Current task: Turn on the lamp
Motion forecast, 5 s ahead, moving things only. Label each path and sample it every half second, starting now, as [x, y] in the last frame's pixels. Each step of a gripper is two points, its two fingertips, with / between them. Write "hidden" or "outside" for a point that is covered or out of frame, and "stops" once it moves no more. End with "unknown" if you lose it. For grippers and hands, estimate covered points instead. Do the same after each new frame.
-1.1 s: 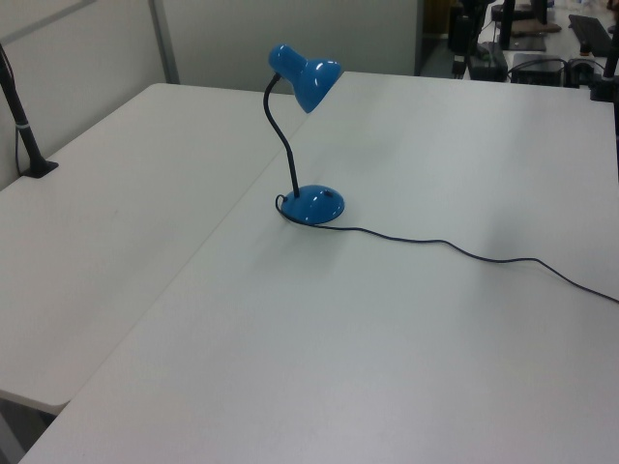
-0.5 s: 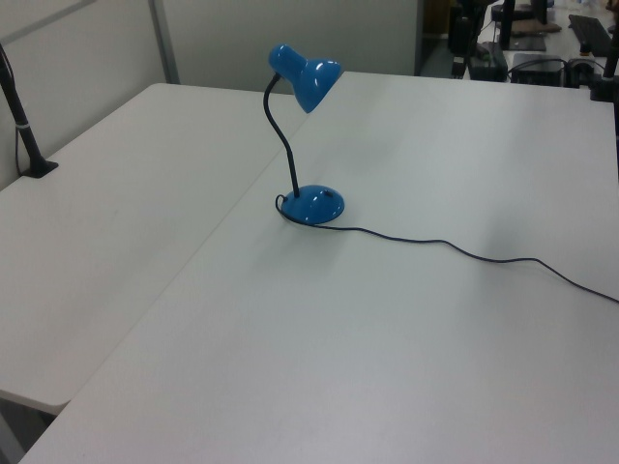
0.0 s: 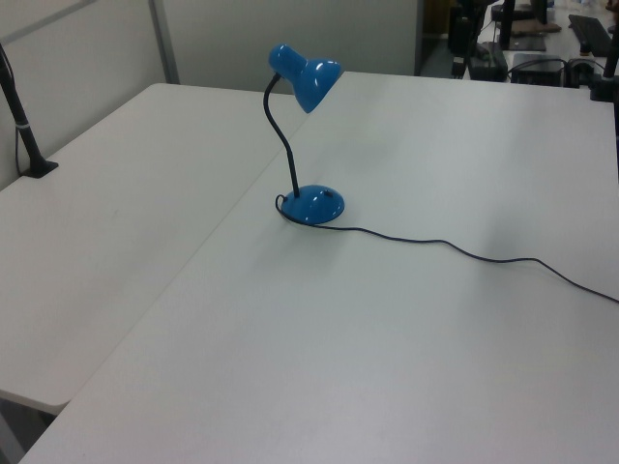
gripper: [469, 56]/[458, 74] [467, 56]/[460, 75] [465, 56]/[464, 75] [450, 89]/[449, 101] [407, 127]/[407, 127] [363, 155]/[363, 155] [334, 174]/[334, 175] [328, 192]/[328, 192] stops

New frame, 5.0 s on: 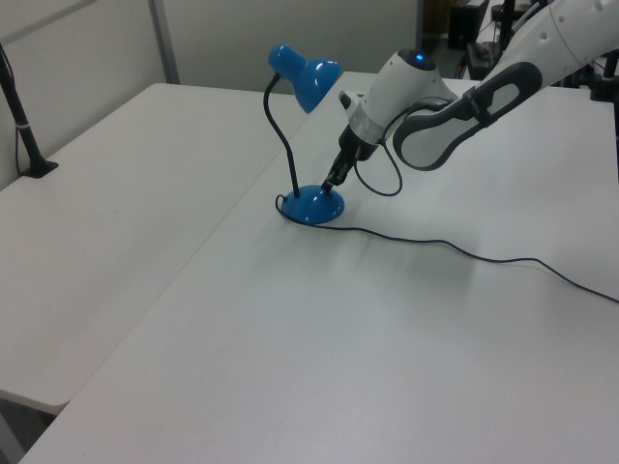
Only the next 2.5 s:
gripper: [326, 188]/[326, 188] [326, 192]/[326, 192] [325, 191]/[325, 192] [330, 180]/[330, 181] [376, 161]/[374, 167] [427, 104]/[422, 124]

